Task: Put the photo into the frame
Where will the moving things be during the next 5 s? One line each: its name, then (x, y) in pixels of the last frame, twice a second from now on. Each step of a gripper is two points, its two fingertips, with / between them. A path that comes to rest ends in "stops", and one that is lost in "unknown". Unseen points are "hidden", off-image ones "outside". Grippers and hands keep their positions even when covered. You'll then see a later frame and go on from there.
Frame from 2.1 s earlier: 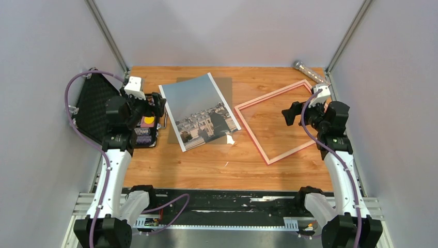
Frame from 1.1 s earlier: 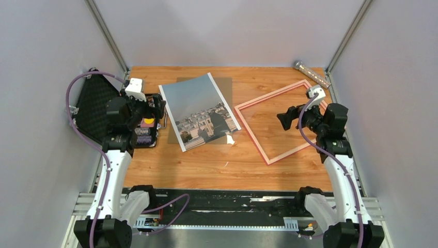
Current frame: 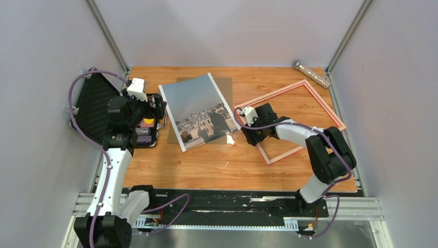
pink wooden picture frame: (289, 119) (288, 120) (287, 124) (281, 123) (276, 122) (290, 125) (299, 126) stops
robot's left gripper: (146, 98)/(166, 102) (146, 98)/(166, 102) (146, 98)/(166, 103) (147, 99)/(167, 103) (148, 100)/(167, 104) (151, 101)/(169, 106) (153, 102)/(171, 107) (164, 98)/(181, 104) (177, 91)/(191, 96) (184, 100)/(198, 103) (185, 99)/(199, 102)
robot's right gripper: (248, 142)/(255, 136) (253, 143)/(256, 141) (265, 158)/(266, 154) (276, 165)/(276, 162) (279, 164)/(279, 161) (289, 165)/(290, 161) (291, 167)/(292, 164) (280, 163)/(287, 145) (253, 126)/(265, 114) (239, 123)/(252, 125) (238, 124)/(251, 129)

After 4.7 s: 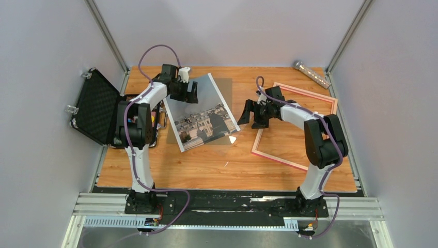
clear plastic sheet: (214, 114) (214, 114) (214, 114) (214, 114) (214, 114) (217, 115) (221, 117) (223, 118) (225, 119) stops
robot's left gripper: (185, 99)/(198, 102) (186, 105)/(200, 108) (190, 102)/(203, 106) (191, 102)/(204, 105) (192, 103)/(205, 106) (192, 107)/(204, 110) (192, 111)/(204, 114) (191, 113)/(204, 116) (191, 114)/(204, 116) (192, 115)/(204, 118) (193, 117)/(205, 119)
robot's right gripper: (239, 123)/(251, 127) (238, 123)/(250, 129) (237, 122)/(249, 128) (237, 121)/(248, 128) (235, 120)/(246, 127) (238, 119)/(248, 127) (242, 118)/(249, 127) (243, 118)/(247, 125) (244, 117)/(247, 124) (246, 116)/(249, 121) (248, 114)/(250, 119)

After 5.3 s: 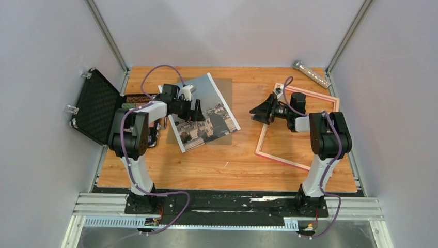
clear plastic sheet: (229, 117) (230, 117) (231, 117) (232, 116) (235, 114) (238, 110) (241, 107) stops
robot's left gripper: (194, 118)/(206, 120) (195, 118)/(206, 121) (200, 121)/(210, 124) (200, 121)/(210, 124) (197, 121)/(209, 124) (200, 103)/(211, 106) (208, 102)/(216, 101) (213, 100)/(218, 97) (218, 103)/(220, 100) (221, 102)/(222, 100) (222, 101)/(222, 101)
robot's right gripper: (250, 111)/(251, 117) (248, 109)/(250, 115) (246, 113)/(249, 119) (247, 113)/(249, 115) (254, 109)/(254, 109) (259, 108)/(259, 109) (262, 104)/(262, 104) (263, 105)/(263, 105) stops

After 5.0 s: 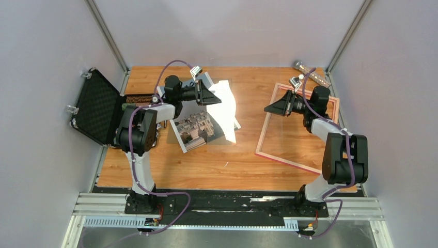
pink wooden picture frame: (300, 127) (300, 127) (300, 127) (300, 127) (300, 127) (300, 127) (298, 126) (292, 125) (279, 124) (273, 123) (269, 123)
clear plastic sheet: (244, 108) (240, 108) (237, 108) (229, 109) (219, 109) (215, 108) (214, 108) (212, 108) (208, 106) stops
robot's left gripper: (222, 101)/(222, 101) (222, 101)/(222, 101) (220, 104)/(220, 104) (216, 109)/(216, 109) (203, 108)/(203, 108) (198, 111)/(198, 111) (197, 110)/(197, 110) (195, 108)/(195, 108) (190, 105)/(190, 105) stops
robot's right gripper: (264, 108)/(264, 108) (264, 109)/(264, 110) (267, 108)/(270, 111) (275, 108)/(283, 112) (267, 106)/(277, 109) (265, 110)/(277, 113) (266, 113)/(270, 114) (259, 115)/(262, 116) (245, 116)/(248, 117) (239, 114)/(241, 116) (236, 115)/(240, 118)

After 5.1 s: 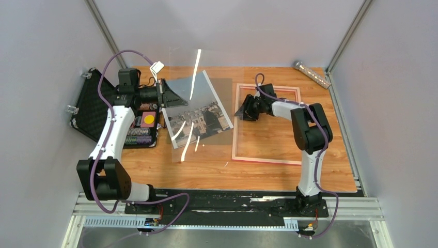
clear plastic sheet: (206, 105) (214, 104) (223, 102) (232, 103) (242, 106) (256, 110) (264, 116) (267, 121) stops
robot's left gripper: (187, 103)/(187, 103) (189, 98)/(189, 98) (206, 96)/(206, 96) (221, 96)/(221, 96) (227, 96)/(227, 96) (238, 99)/(238, 99) (249, 102)/(249, 102) (251, 106)/(251, 106) stops
robot's right gripper: (236, 115)/(241, 118) (262, 100)/(271, 104) (294, 109)/(304, 112) (299, 120)/(306, 122) (301, 124)/(303, 125) (300, 126)/(302, 127) (303, 123)/(311, 126) (314, 124)/(322, 129) stops

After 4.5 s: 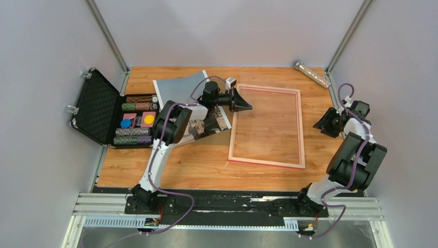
robot's right gripper: (314, 126)/(321, 130) (314, 126)/(320, 130) (313, 125)/(319, 130) (305, 125)/(311, 129) (301, 124)/(307, 128) (299, 123)/(305, 127) stops

